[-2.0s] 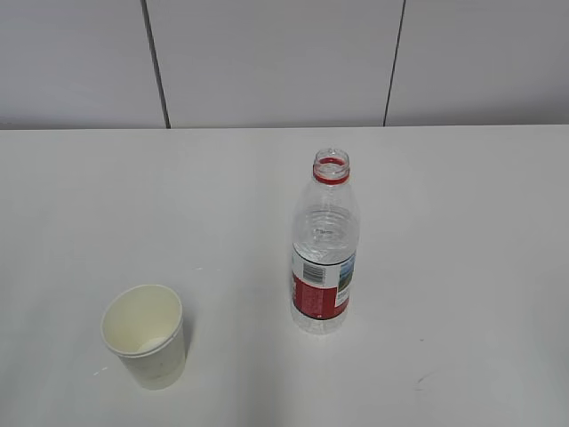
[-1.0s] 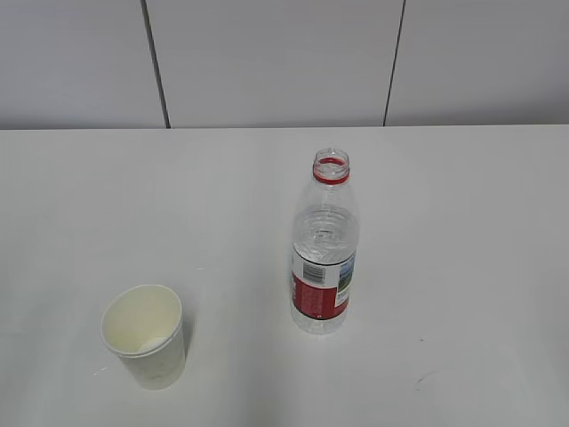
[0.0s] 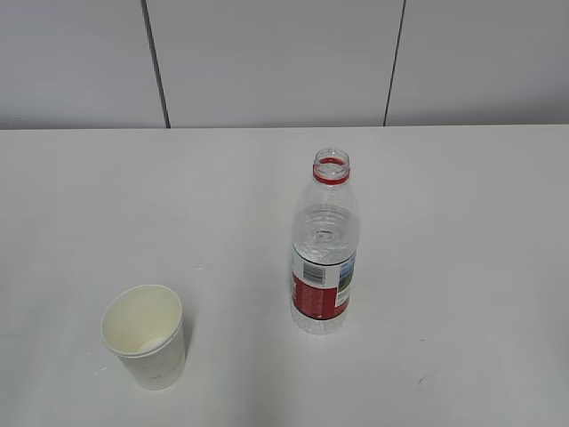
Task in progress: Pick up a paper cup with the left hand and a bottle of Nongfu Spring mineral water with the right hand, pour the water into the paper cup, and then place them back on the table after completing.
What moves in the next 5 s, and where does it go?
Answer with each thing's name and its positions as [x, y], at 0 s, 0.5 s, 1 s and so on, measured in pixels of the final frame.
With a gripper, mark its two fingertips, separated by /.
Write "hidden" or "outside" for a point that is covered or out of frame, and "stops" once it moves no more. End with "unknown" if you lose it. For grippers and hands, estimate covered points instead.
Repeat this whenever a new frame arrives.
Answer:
robot's right gripper: outside outside outside outside outside outside outside outside outside [535, 185]/outside [506, 200]/[551, 177]

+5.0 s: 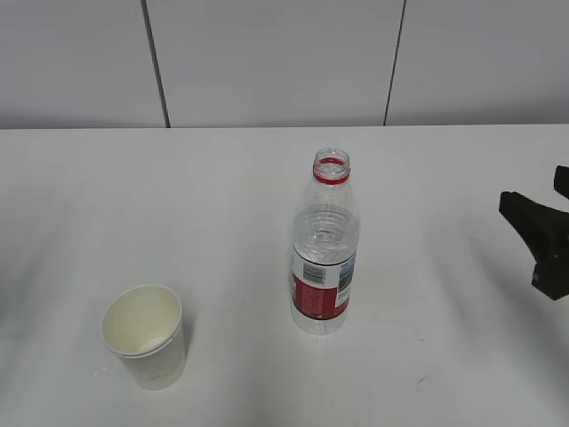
white paper cup: [145, 336] [145, 336] [145, 336] [145, 336] [145, 336] [145, 336] [145, 336] [145, 336] [147, 335] [148, 332] [155, 329]
robot's left gripper: outside outside [34, 240]/[67, 259] [51, 285]/[80, 308] [56, 295]/[84, 320] [58, 309]/[85, 336] [80, 340]/[103, 370] [87, 365]/[117, 397] [110, 344]/[135, 381] [133, 328]/[152, 371] [172, 325]/[188, 370]
robot's right gripper: [506, 200]/[551, 177] [474, 220]/[514, 196] [445, 242]/[479, 216] [429, 264]/[459, 237] stops

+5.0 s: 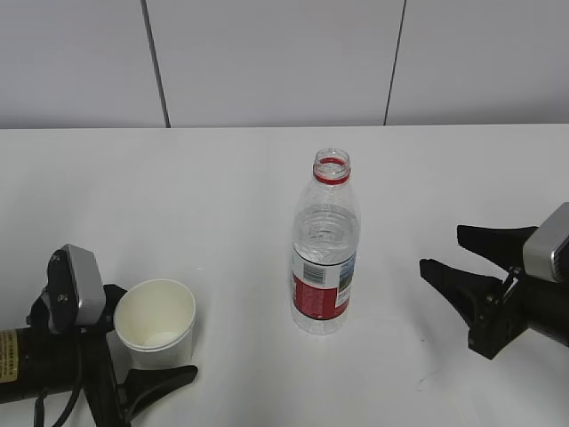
white paper cup: [156, 328] [151, 329] [148, 324] [145, 307] [146, 286] [152, 266] [175, 253] [178, 251] [179, 251] [190, 243] [200, 234]
clear water bottle with red label: [325, 244] [325, 244] [325, 244] [325, 244] [323, 244] [322, 243] [324, 240] [326, 232] [319, 206] [304, 185] [293, 164]
robot's left gripper: [172, 324]/[188, 368] [164, 332]/[180, 369] [160, 327]/[176, 359] [159, 322]/[175, 352] [157, 286]/[175, 314] [163, 272]/[180, 300] [189, 259]/[206, 285] [193, 260]/[210, 284] [193, 261]/[211, 282] [202, 259]/[219, 278] [210, 248]/[227, 267]
robot's right gripper: [427, 266]/[456, 237] [426, 266]/[456, 237] [407, 286]/[431, 256] [383, 297]/[409, 253] [337, 306]/[357, 256] [303, 300]/[323, 253] [305, 289]/[322, 253] [308, 281]/[324, 249] [306, 252]/[321, 224] [295, 222]/[306, 192] [292, 195]/[300, 163]

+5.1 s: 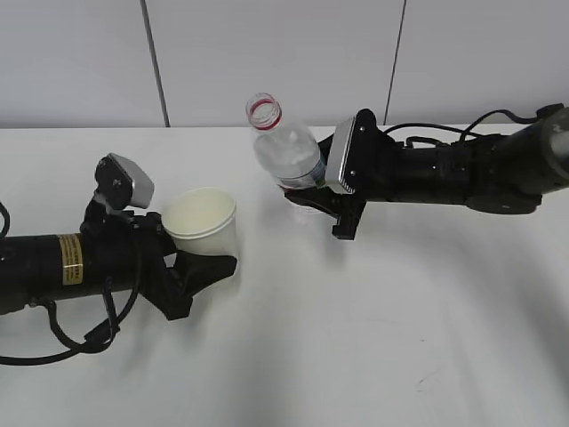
white paper cup: [202, 232] [217, 235] [227, 224] [232, 217] [234, 220] [235, 224] [237, 230] [240, 235] stops
clear water bottle with red label: [292, 160] [289, 144] [286, 128] [284, 120] [284, 116] [285, 121] [285, 125] [285, 125] [285, 121] [283, 112] [281, 107]
robot's left gripper: [213, 245]/[229, 263] [225, 253]/[238, 275] [233, 230]/[247, 251] [243, 229]/[257, 250] [243, 229]/[257, 250] [245, 236]/[259, 257] [247, 240]/[260, 262] [251, 246]/[262, 270] stops
robot's right gripper: [292, 191]/[299, 159] [294, 170]/[297, 137] [295, 152]/[295, 118] [295, 136]/[294, 101] [295, 125]/[291, 91] [296, 124]/[289, 91] [297, 124]/[289, 91] [298, 122]/[289, 90] [297, 117]/[288, 85] [297, 106]/[289, 73] [294, 99]/[288, 66]

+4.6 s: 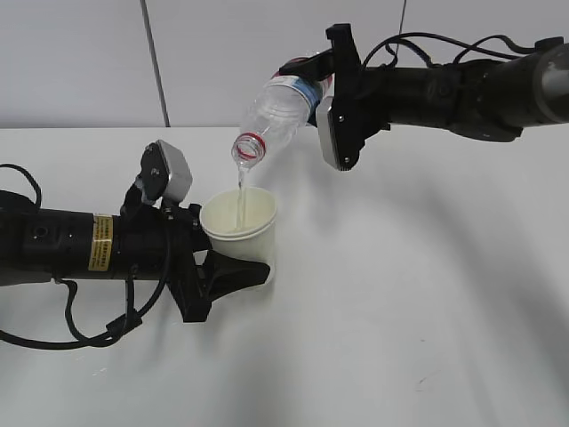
white paper cup: [240, 236] [240, 236] [239, 237] [239, 238] [239, 237] [235, 233] [232, 231] [230, 243] [228, 255] [228, 261] [229, 263]
clear water bottle with red label: [282, 109] [281, 107] [280, 106] [280, 103] [281, 99] [290, 82] [298, 73] [301, 104] [304, 134] [303, 148] [301, 151]
robot's left gripper: [251, 246]/[262, 270] [250, 247]/[261, 271] [250, 247]/[261, 271] [250, 248]/[261, 271] [249, 246]/[261, 269] [241, 230]/[254, 252] [239, 242]/[253, 262] [233, 248]/[244, 269] [239, 262]/[250, 284] [239, 269]/[249, 292] [231, 268]/[246, 300]
robot's right gripper: [296, 104]/[289, 71] [294, 99]/[287, 66] [293, 98]/[286, 65] [293, 98]/[286, 65] [291, 102]/[286, 67] [284, 112]/[292, 78] [285, 105]/[304, 85] [297, 140]/[316, 125] [291, 172]/[309, 159] [288, 184]/[305, 169] [281, 192]/[306, 167]

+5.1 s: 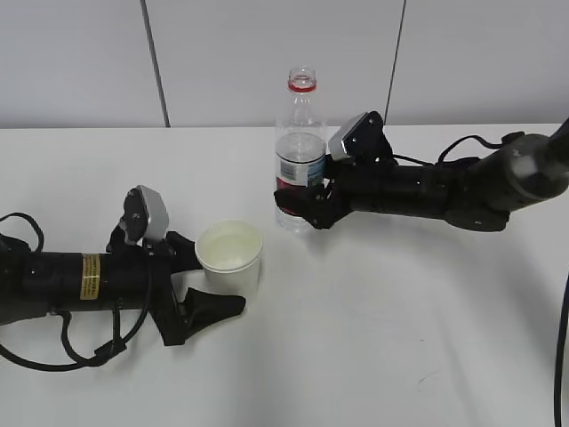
robot's left gripper: [225, 270]/[239, 301] [178, 267]/[188, 297] [92, 220]/[116, 240] [75, 205]/[105, 217] [62, 196]/[95, 201] [14, 193]/[49, 200] [26, 210]/[57, 208] outside outside outside outside
robot's right gripper: [283, 196]/[306, 170] [328, 206]/[345, 179] [389, 169]/[412, 148] [475, 146]/[508, 142] [492, 122]/[524, 127] [490, 132]/[523, 134] [490, 136]/[522, 138] [489, 138]/[522, 140] [489, 138]/[522, 141] [487, 143]/[519, 146] [486, 146]/[518, 148]

